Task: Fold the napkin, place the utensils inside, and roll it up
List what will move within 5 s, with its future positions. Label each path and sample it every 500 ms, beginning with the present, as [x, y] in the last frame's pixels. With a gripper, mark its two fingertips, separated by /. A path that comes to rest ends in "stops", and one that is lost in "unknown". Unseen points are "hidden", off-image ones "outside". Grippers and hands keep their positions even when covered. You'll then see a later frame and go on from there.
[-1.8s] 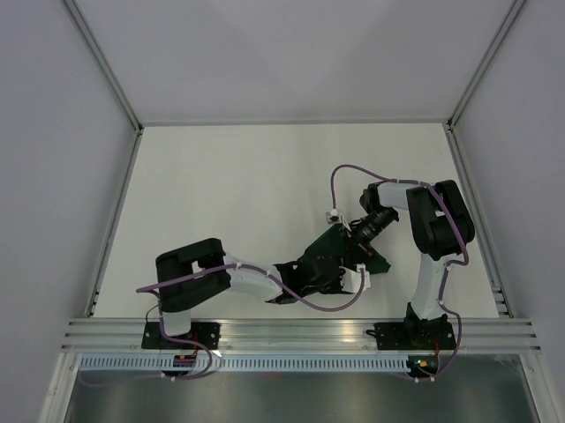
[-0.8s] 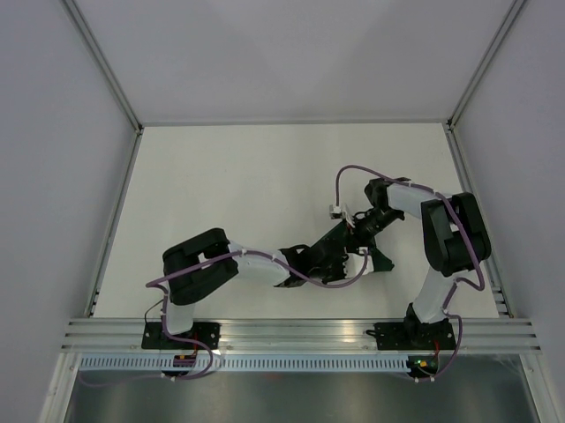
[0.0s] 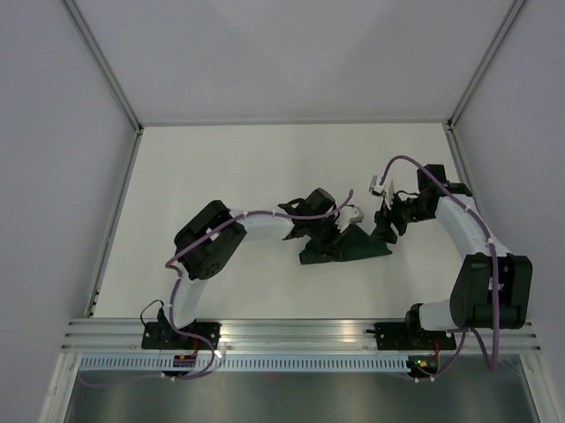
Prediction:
dark green napkin: [344, 246] [339, 250] [334, 253] [333, 252] [333, 249] [335, 243] [332, 247] stops
robot's left gripper: [341, 257]/[341, 257] [338, 259]/[338, 259] [334, 265]/[334, 265] [331, 262]/[334, 263] [312, 229]/[317, 231] [301, 232]/[310, 239] [324, 252]/[329, 271] [325, 253]/[327, 266] [328, 262]/[328, 262] [328, 261]/[328, 261] [327, 255]/[327, 255]
robot's right gripper: [369, 237]/[374, 221] [352, 264]/[355, 242] [344, 267]/[345, 247] [344, 261]/[345, 256] [341, 257]/[341, 253] [339, 253]/[339, 250] [337, 258]/[337, 256] [337, 264]/[337, 263] [338, 266]/[339, 261] [351, 233]/[357, 221] [372, 235]/[382, 216]

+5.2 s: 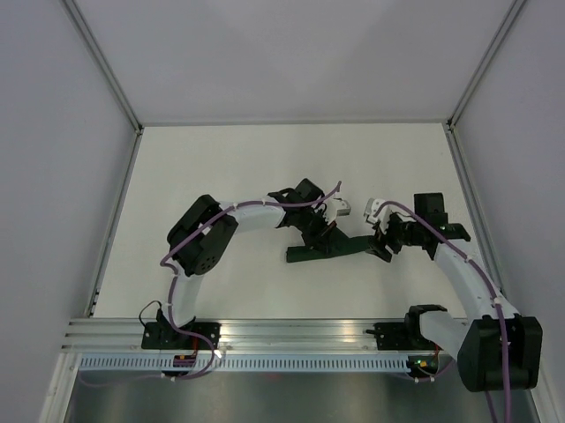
dark green napkin: [330, 247] [328, 253] [327, 256] [326, 258] [326, 261] [326, 259] [327, 254] [327, 253] [327, 252] [332, 253] [335, 256]
robot's left gripper: [328, 254]/[328, 254] [327, 259]/[327, 259] [326, 264]/[326, 264] [324, 263]/[326, 265] [307, 226]/[312, 229] [292, 229]/[300, 234] [315, 253]/[323, 269] [321, 257]/[325, 272] [323, 259]/[323, 259] [328, 263]/[328, 263] [327, 266]/[327, 266]
robot's right gripper: [365, 249]/[372, 228] [342, 268]/[343, 244] [334, 275]/[333, 252] [334, 266]/[334, 260] [333, 268]/[333, 262] [334, 264]/[333, 259] [333, 261]/[332, 258] [333, 261]/[333, 258] [333, 261]/[332, 257] [336, 253]/[338, 236] [350, 224]/[358, 205]

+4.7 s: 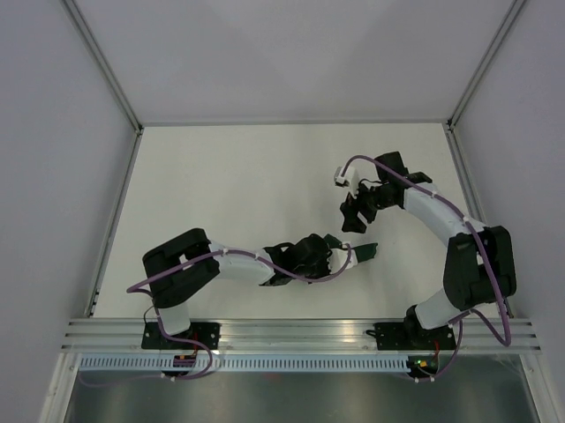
robot's left gripper: [327, 267]/[327, 267] [326, 265]/[326, 265] [324, 261]/[324, 261] [325, 252]/[325, 254] [323, 246]/[327, 255] [323, 238]/[329, 258] [324, 230]/[329, 254] [322, 236]/[325, 251] [328, 248]/[328, 248] [329, 251]/[329, 251] [331, 254]/[331, 254]
robot's right gripper: [342, 229]/[349, 210] [351, 235]/[358, 216] [351, 244]/[355, 232] [349, 241]/[353, 230] [348, 237]/[352, 226] [347, 236]/[352, 225] [347, 236]/[351, 225] [348, 235]/[352, 226] [351, 231]/[355, 222] [369, 205]/[379, 195] [367, 238]/[373, 219]

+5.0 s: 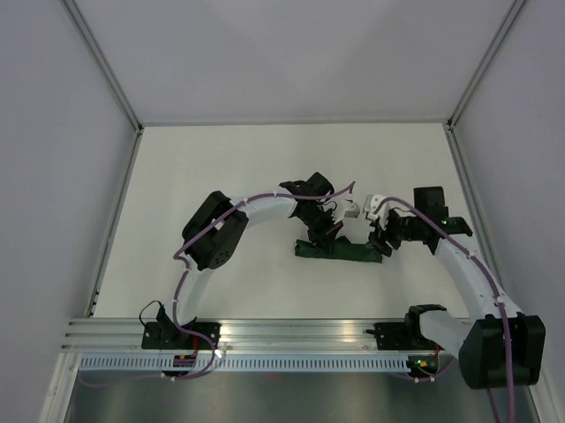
dark green napkin: [338, 250] [336, 260] [333, 259] [328, 257] [316, 236] [305, 220] [296, 214] [294, 212] [294, 212] [296, 207] [298, 205]
robot's left gripper: [331, 255]/[331, 255] [331, 265]/[331, 265] [326, 266]/[329, 270] [311, 211]/[317, 217] [275, 196]/[287, 198] [269, 213]/[281, 212] [273, 218]/[285, 215] [276, 210]/[287, 206] [282, 206]/[286, 204] [287, 200]/[288, 199] [291, 197]/[292, 197]
robot's right gripper: [364, 244]/[369, 225] [344, 278]/[342, 256] [341, 272]/[340, 260] [335, 266]/[335, 257] [321, 244]/[324, 237] [301, 228]/[306, 224] [290, 221]/[296, 218] [287, 218]/[292, 217] [287, 218]/[292, 217] [286, 215]/[299, 212] [293, 216]/[306, 213]

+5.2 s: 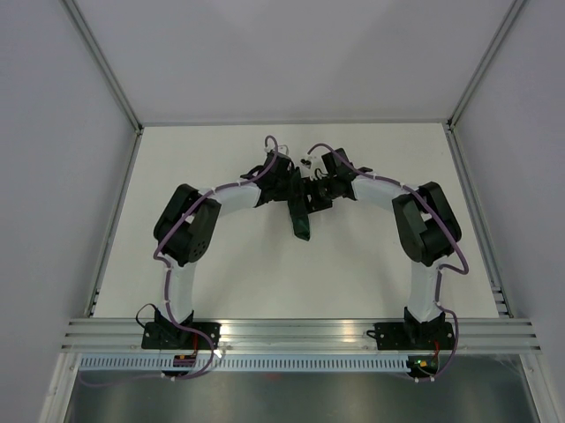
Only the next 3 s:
robot's left gripper: [291, 195]/[294, 195] [291, 196]/[295, 196] [288, 197]/[298, 197] [288, 190]/[301, 190] [270, 174]/[284, 173] [239, 190]/[256, 191] [232, 205]/[249, 208]
robot's right gripper: [294, 215]/[307, 211] [302, 212]/[311, 210] [304, 217]/[311, 215] [304, 214]/[311, 213] [310, 200]/[318, 199] [373, 169]/[384, 168] [387, 182]/[408, 176]

